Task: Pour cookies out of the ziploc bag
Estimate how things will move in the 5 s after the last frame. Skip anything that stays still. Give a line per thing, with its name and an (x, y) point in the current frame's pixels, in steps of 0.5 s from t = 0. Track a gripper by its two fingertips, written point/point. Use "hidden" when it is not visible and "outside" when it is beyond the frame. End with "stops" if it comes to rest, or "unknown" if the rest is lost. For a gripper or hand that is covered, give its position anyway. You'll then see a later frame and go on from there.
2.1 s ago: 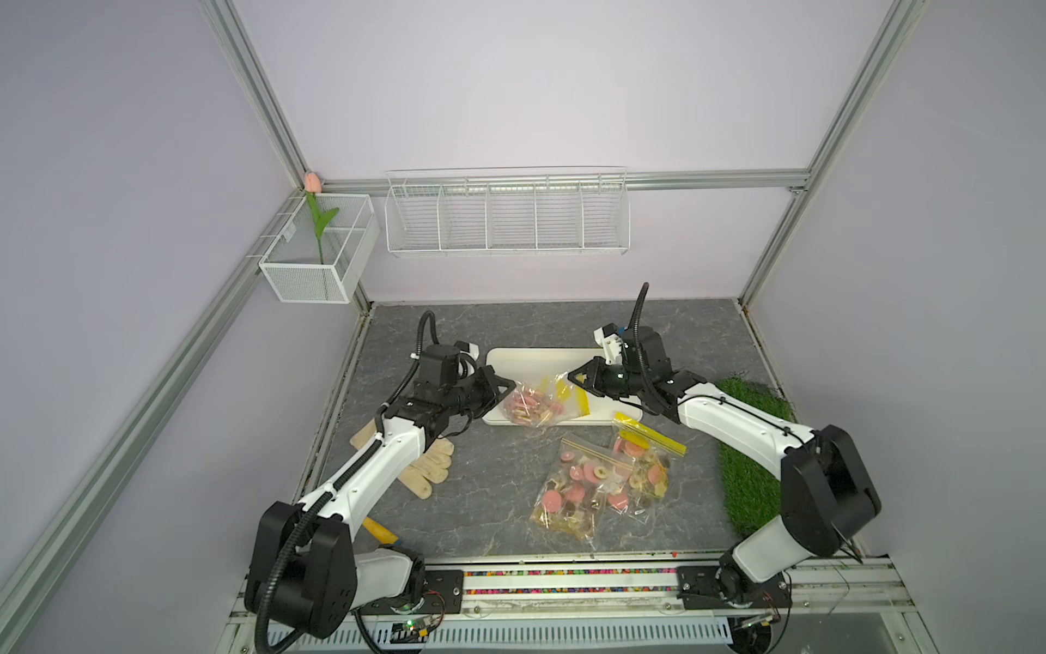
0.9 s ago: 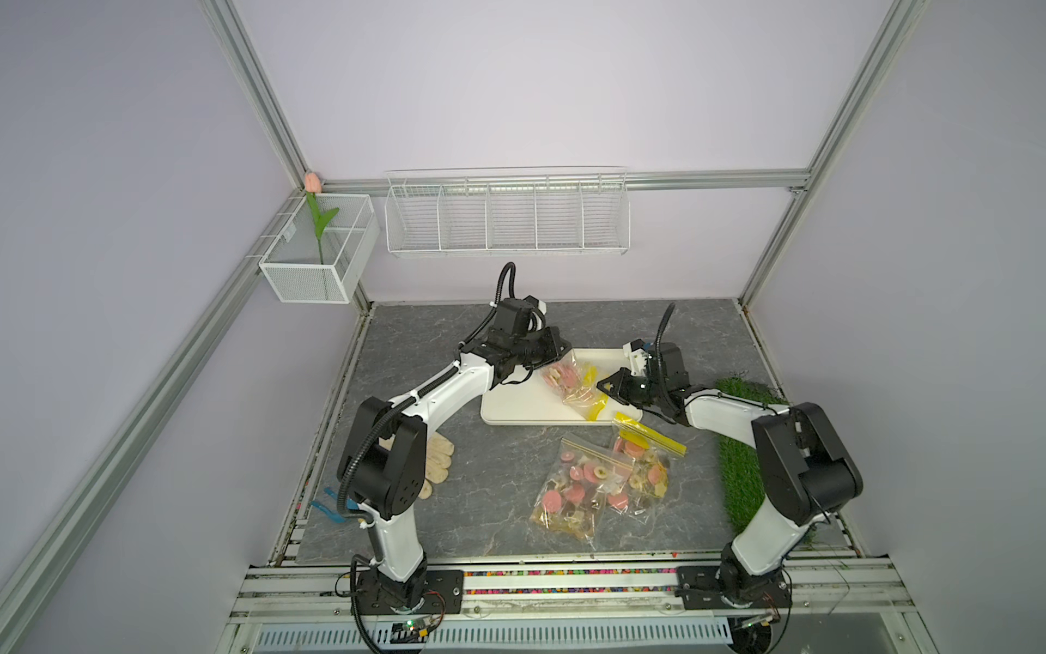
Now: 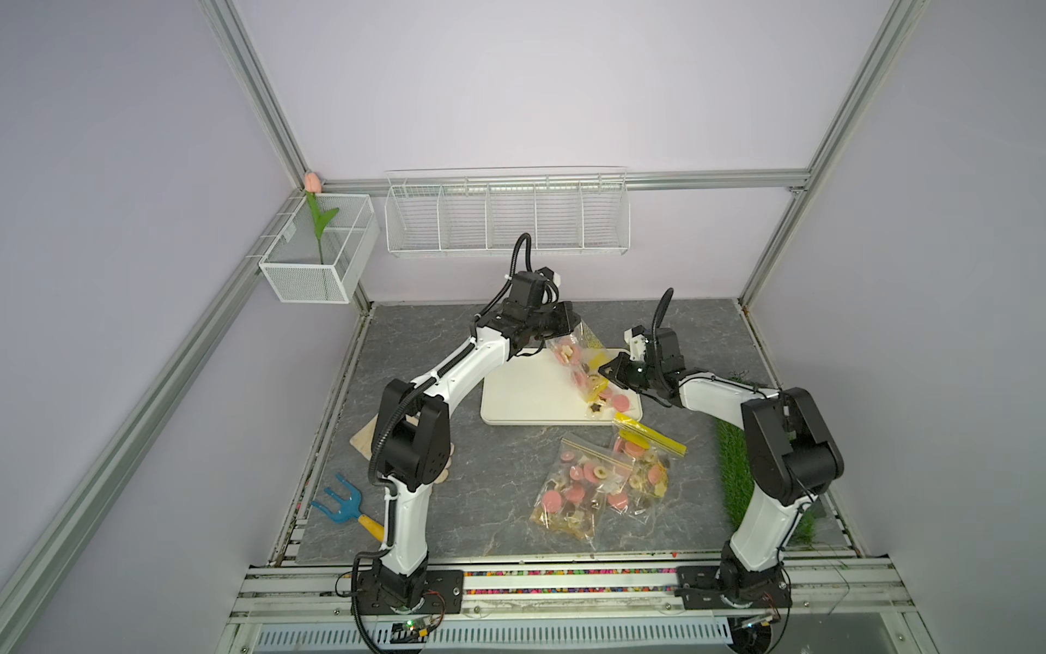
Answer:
ziploc bag with yellow zipper: (587, 361) (587, 350) (590, 345) (582, 361) (575, 371) (571, 383) (577, 377) (583, 371) (587, 365) stops
batch of pink and brown cookies: (588, 376) (593, 370) (598, 370) (595, 379) (589, 389) (586, 396) (592, 396) stops
robot's right gripper: (599, 370)/(600, 370) (603, 358)/(603, 359) (604, 352)/(604, 352) (593, 368)/(594, 369) (588, 372)/(589, 372) (576, 387)/(577, 387) (585, 376)/(586, 377) (594, 360)/(595, 360) (597, 360)/(597, 361) (601, 362)/(601, 362) (610, 365)/(611, 365)

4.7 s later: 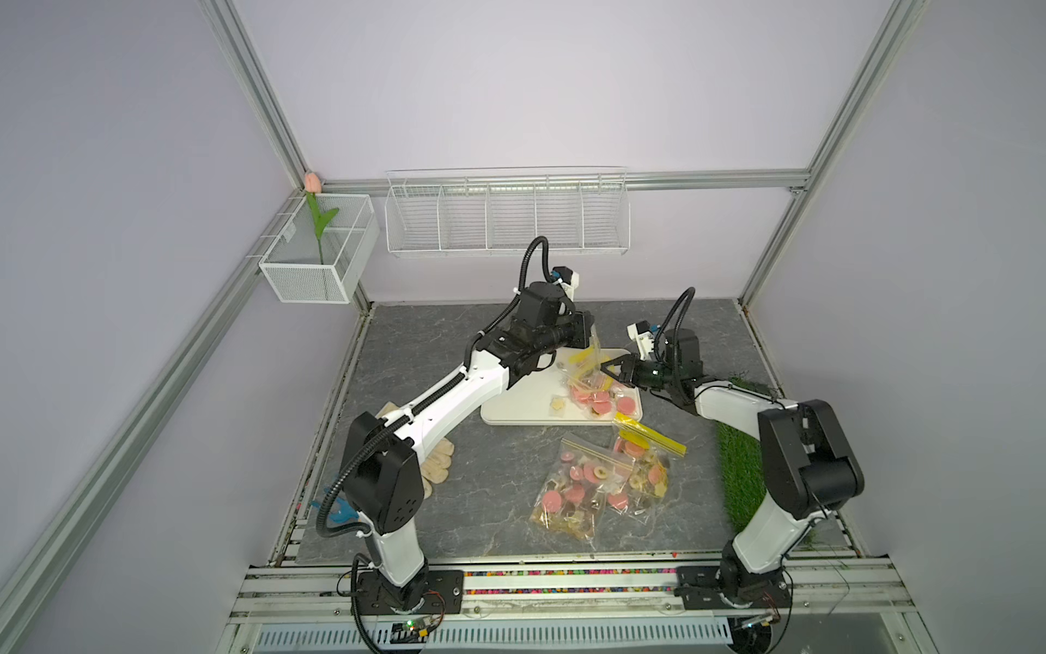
ziploc bag with yellow zipper: (585, 361) (597, 361) (637, 365) (686, 360) stops
robot's left gripper: (593, 319)/(594, 320) (579, 319)/(590, 320) (558, 334)/(598, 337) (544, 359)/(583, 363) (529, 391)/(568, 394) (527, 395)/(566, 396) (529, 406)/(565, 404) (525, 422)/(560, 419) stops
robot's right gripper: (600, 367)/(600, 367) (617, 364)/(618, 365) (652, 355)/(653, 356) (705, 347)/(706, 348) (702, 350)/(704, 351) (673, 352)/(693, 362) (656, 368)/(683, 380) (624, 421)/(643, 425) (627, 448)/(641, 450) (622, 461)/(634, 461) (616, 465)/(623, 464)

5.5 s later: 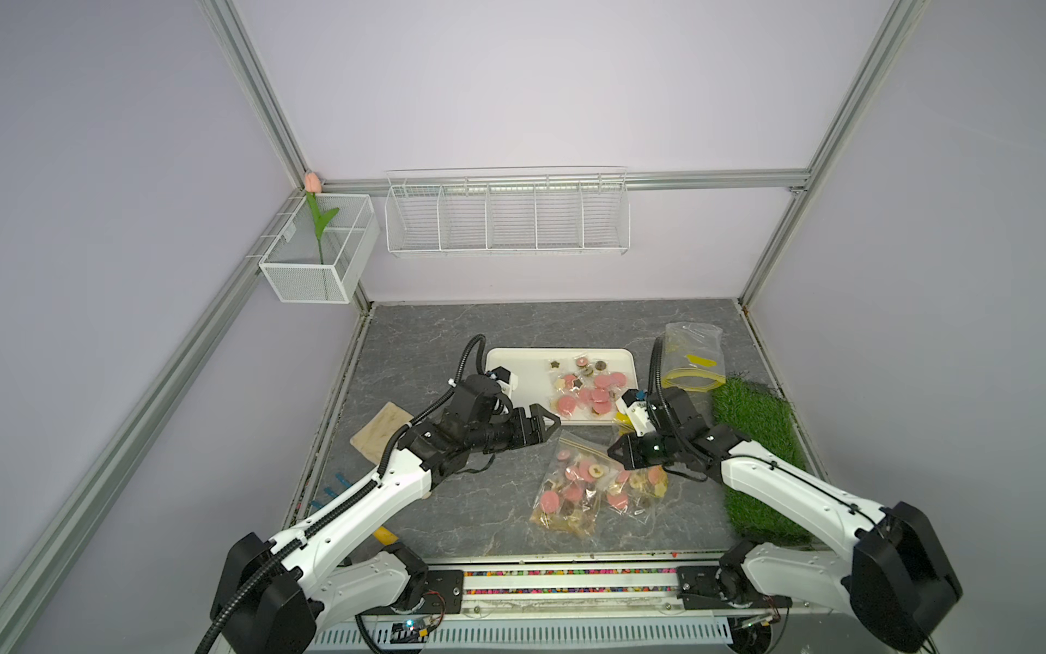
ziploc cookie bag with yellow print: (574, 484) (568, 466) (568, 455) (569, 457) (569, 459) (568, 460) (561, 455) stops
robot's left gripper: (528, 431)/(559, 422) (528, 431)/(553, 417) (527, 422)/(546, 408) (540, 435)/(553, 421) (550, 432)/(558, 422) (555, 427)/(557, 425) stops
robot's right gripper: (608, 454)/(609, 453) (584, 430)/(586, 430) (573, 407)/(574, 407) (570, 438)/(572, 437) (569, 438)/(570, 438) (565, 441)/(567, 441) (560, 449)/(585, 437) (575, 429)/(606, 420) (561, 421)/(583, 420) (561, 413)/(575, 414) (563, 421)/(575, 422)

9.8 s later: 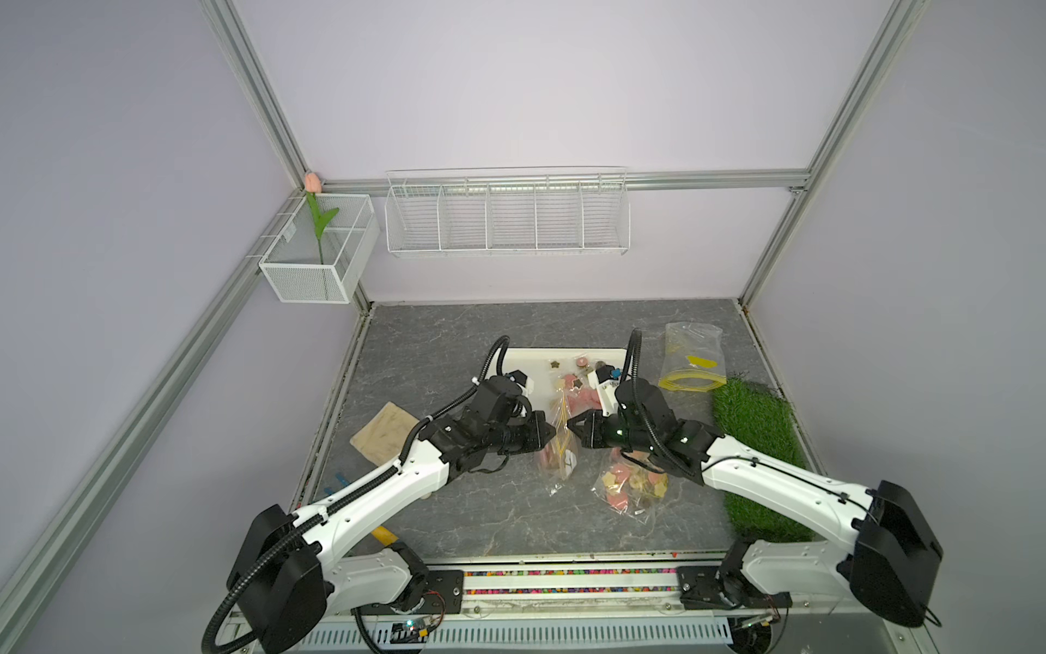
ziploc cookie bag with yellow print: (557, 448) (557, 447) (557, 445) (558, 445) (559, 445) (559, 446) (554, 449) (546, 452) (541, 454) (539, 456) (528, 458)
robot's left gripper: (553, 432)/(554, 432) (551, 432)/(553, 432) (547, 430)/(549, 430) (544, 429)/(545, 429) (538, 426)/(540, 426) (535, 426)/(536, 426) (536, 421)/(537, 421) (533, 418)/(535, 418) (535, 418)/(536, 418) (530, 417)/(535, 416) (499, 421)/(523, 417)
robot's right gripper: (568, 423)/(569, 423) (570, 423)/(571, 423) (575, 422)/(576, 422) (580, 421)/(581, 421) (585, 420)/(587, 420) (592, 425)/(594, 425) (575, 439)/(602, 421) (555, 477)/(573, 443) (537, 482)/(551, 452) (537, 464)/(540, 459) (529, 442)/(530, 441)

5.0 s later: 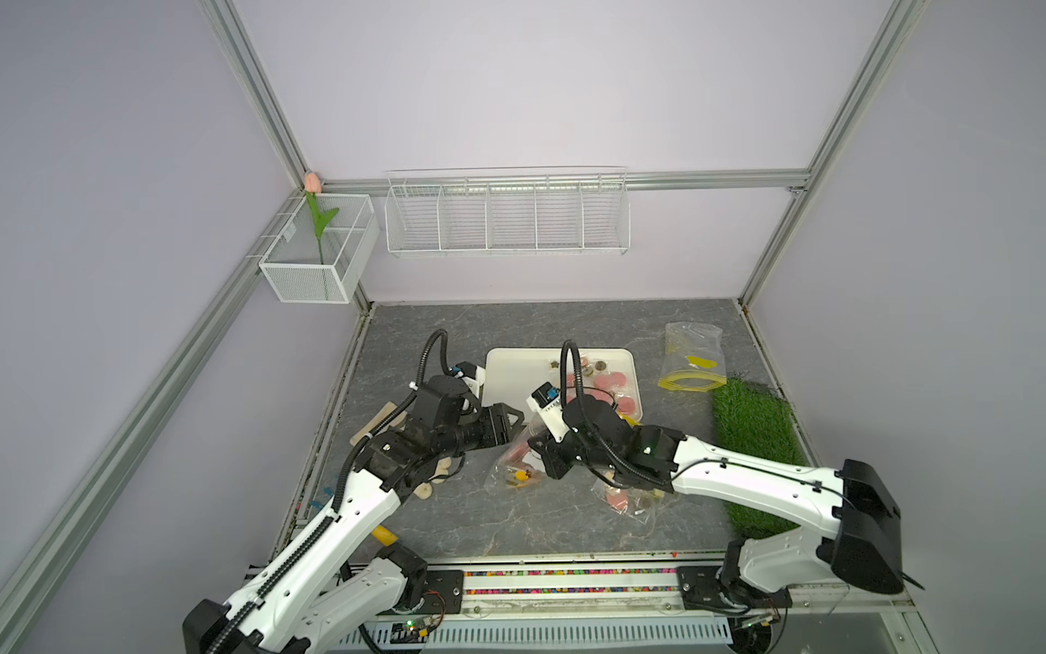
ziploc cookie bag with yellow print: (528, 458) (546, 448) (551, 450) (553, 450) (550, 448) (536, 429) (512, 398) (503, 395) (523, 389) (531, 378) (519, 366)
robot's left gripper: (499, 421)/(523, 417) (493, 444)/(510, 439) (499, 461)/(512, 455) (511, 459)/(520, 455) (515, 451)/(517, 451) (506, 413)/(508, 412) (486, 368)/(488, 368) (489, 365)/(491, 364) (520, 359)/(521, 358) (524, 349)/(526, 348) (497, 344)/(498, 343)
robot's right gripper: (529, 442)/(530, 441) (570, 425)/(571, 425) (577, 431)/(578, 431) (578, 430)/(579, 430) (578, 428)/(579, 428) (562, 405)/(563, 405) (541, 383)/(542, 382) (530, 382)/(531, 382) (562, 382)/(563, 382) (569, 374)/(570, 375) (544, 365)/(545, 366)

